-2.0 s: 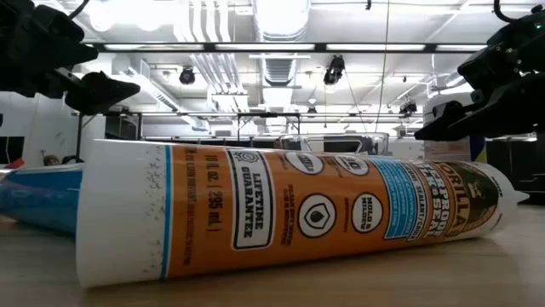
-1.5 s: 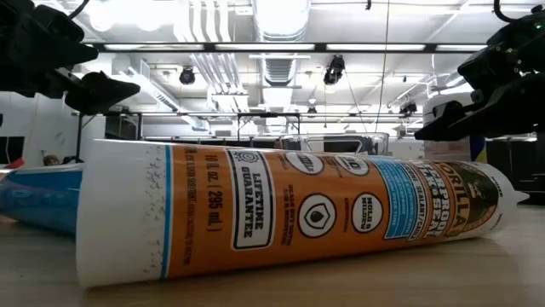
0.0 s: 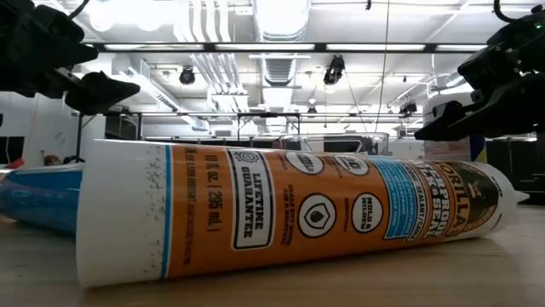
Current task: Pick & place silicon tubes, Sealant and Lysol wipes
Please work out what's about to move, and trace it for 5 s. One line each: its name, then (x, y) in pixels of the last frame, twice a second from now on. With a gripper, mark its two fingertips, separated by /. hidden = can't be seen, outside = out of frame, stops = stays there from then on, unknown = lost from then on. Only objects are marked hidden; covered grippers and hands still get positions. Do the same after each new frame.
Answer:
robot's right gripper: (447, 131)/(414, 137) (447, 131)/(414, 137) (447, 131)/(414, 136) (447, 131)/(414, 137) (447, 131)/(414, 137) (442, 119)/(410, 125) (438, 1)/(406, 45) outside/(414, 17) outside/(409, 28) outside/(415, 22) outside

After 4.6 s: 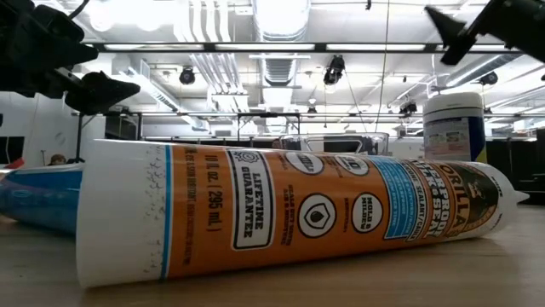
orange Gorilla sealant tube: (288, 207) (288, 207) (288, 207) (288, 207) (288, 207) (288, 207) (288, 207) (288, 207) (288, 207) (288, 207) (310, 203)
blue silicone tube: (81, 203) (81, 203) (81, 203) (81, 203) (81, 203) (81, 203) (81, 203) (81, 203) (81, 203) (81, 203) (98, 201)
robot's right gripper: outside/(425, 7) outside outside outside outside outside outside/(362, 33) (461, 87)/(380, 106) (481, 205)/(383, 188) (490, 228)/(392, 205) (506, 248)/(437, 233)

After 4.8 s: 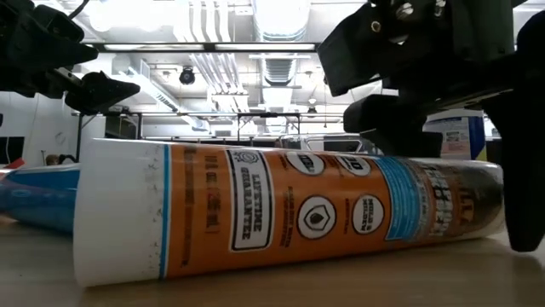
orange Gorilla sealant tube: (286, 207) (345, 197) (339, 54) (339, 4) (302, 0) (274, 0) (309, 12) (353, 61) (373, 95) (372, 95) (341, 80)
blue silicone tube: (81, 203) (123, 199) (172, 196) (204, 194) (227, 193) (236, 192) stops
orange Gorilla sealant tube: hidden (4, 192) (13, 194) (19, 194) (30, 196) (40, 197) (55, 199) (72, 202) (89, 208) (141, 218) (267, 220)
robot's right gripper: (523, 254)/(420, 229) (540, 223)/(466, 213) (460, 85)/(418, 86) (382, 40)/(356, 35) (341, 29)/(321, 12) outside outside (371, 36)/(351, 28) (383, 64)/(363, 62) (384, 62)/(364, 60) (375, 68)/(359, 59)

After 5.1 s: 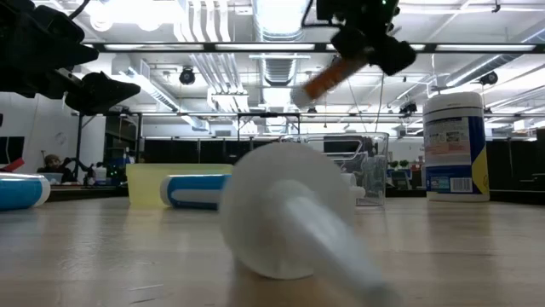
orange Gorilla sealant tube: (334, 77) (336, 29) (336, 9) (335, 33) (353, 44) (354, 50) (340, 48) (340, 44) (342, 43) (344, 76) (344, 130)
orange Gorilla sealant tube: (295, 220) (322, 223) (338, 224) stops
robot's right gripper: (370, 64)/(359, 50) (324, 39)/(334, 38) (321, 23)/(326, 42) (319, 64)/(325, 78) (330, 83)/(339, 90) (338, 98)/(348, 106) (321, 91)/(332, 98) (325, 84)/(335, 92) (324, 82)/(334, 90) (320, 75)/(333, 88) (319, 75)/(334, 90)

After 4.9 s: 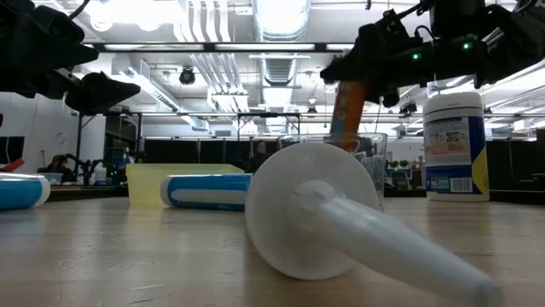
orange Gorilla sealant tube: (345, 127) (343, 140) (341, 151) stops
robot's right gripper: (319, 75)/(334, 90) (319, 75)/(334, 90) (319, 74)/(334, 90) (332, 35)/(341, 58) (361, 7)/(362, 46) outside/(415, 50) outside outside outside outside outside

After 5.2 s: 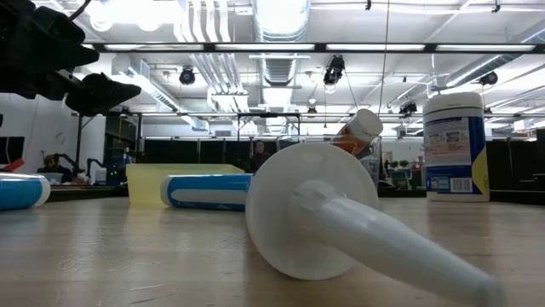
orange Gorilla sealant tube: (338, 224) (338, 224) (338, 224) (338, 224) (321, 223) (214, 221) (142, 215) (104, 211) (85, 209) stops
orange Gorilla sealant tube: hidden hidden hidden hidden (384, 195) (370, 194) (370, 194) (370, 194) (408, 194) (387, 146) (317, 74)
robot's right gripper: outside outside outside (516, 193)/outside (398, 67)/(391, 114) outside/(294, 2) outside/(287, 6) (400, 130)/(335, 128) (447, 241)/(372, 222) (374, 155)/(335, 156) outside

